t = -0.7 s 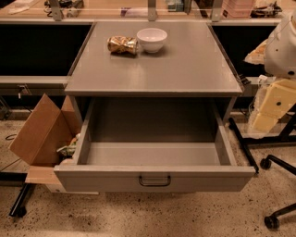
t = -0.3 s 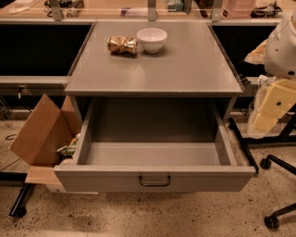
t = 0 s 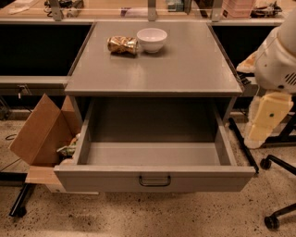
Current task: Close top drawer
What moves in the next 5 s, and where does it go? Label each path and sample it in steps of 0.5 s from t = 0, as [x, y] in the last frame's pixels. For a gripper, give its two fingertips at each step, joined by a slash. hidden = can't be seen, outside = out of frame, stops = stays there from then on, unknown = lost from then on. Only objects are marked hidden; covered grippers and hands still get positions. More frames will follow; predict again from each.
gray drawer with black handle: [154, 146] [154, 146] [154, 146] [154, 146] [154, 146] [154, 146] [154, 146] [154, 141] [154, 133] [154, 125] [154, 124]
gripper with yellow fingers: [237, 69]/[251, 145] [220, 122]/[237, 176] [217, 165]/[228, 190] [217, 190]/[220, 194] [209, 191]/[212, 195] [209, 191]/[212, 195] [209, 191]/[212, 195] [205, 177]/[219, 212] [197, 163]/[213, 203] [192, 154]/[203, 180] [192, 155]/[195, 159]

